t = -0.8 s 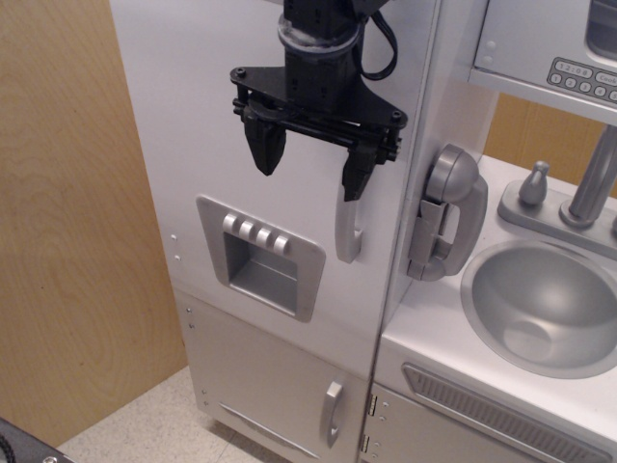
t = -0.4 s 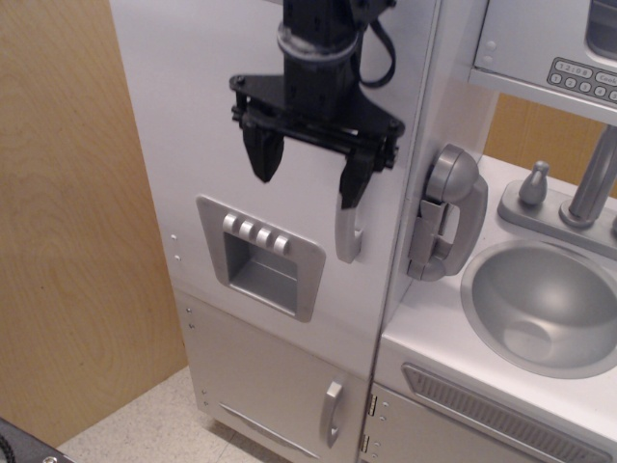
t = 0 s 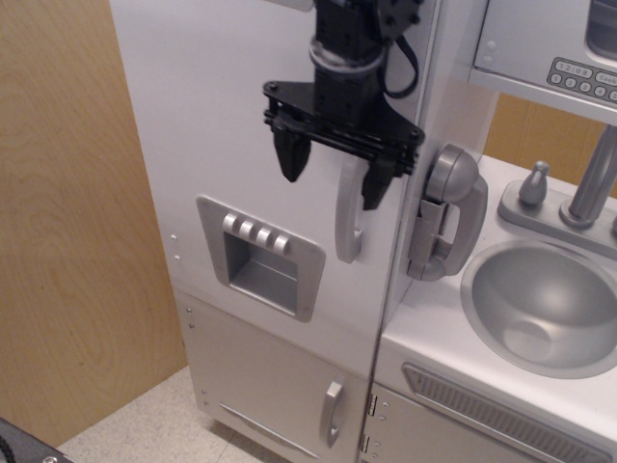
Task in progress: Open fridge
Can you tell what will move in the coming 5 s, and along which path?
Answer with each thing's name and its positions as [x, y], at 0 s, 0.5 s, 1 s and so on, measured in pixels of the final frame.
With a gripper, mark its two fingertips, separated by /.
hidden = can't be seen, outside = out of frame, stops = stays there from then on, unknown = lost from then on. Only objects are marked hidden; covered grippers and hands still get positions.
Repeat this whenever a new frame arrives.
white fridge door with dispenser: [275, 164] [275, 164] [275, 164] [257, 174] [250, 178] [248, 178] [248, 178] [248, 178] [219, 181] [176, 186] [102, 198]
black robot gripper: [292, 181]/[369, 209] [322, 197]/[379, 223] [330, 207]/[357, 218] [279, 235]/[302, 250] [250, 263]/[304, 300] [290, 308]/[364, 357] [387, 302]/[460, 348] [373, 249]/[445, 289] [313, 248]/[385, 289] [243, 259]/[315, 301] [178, 269]/[254, 304]

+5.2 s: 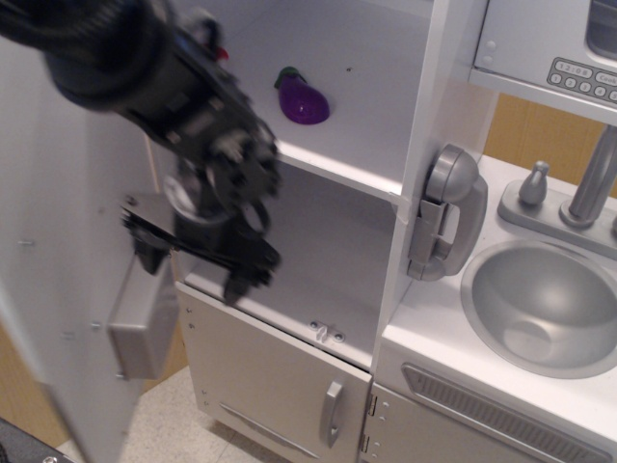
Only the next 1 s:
black robot gripper: [151, 273]/[229, 305] [149, 233]/[224, 251] [94, 166]/[171, 173]

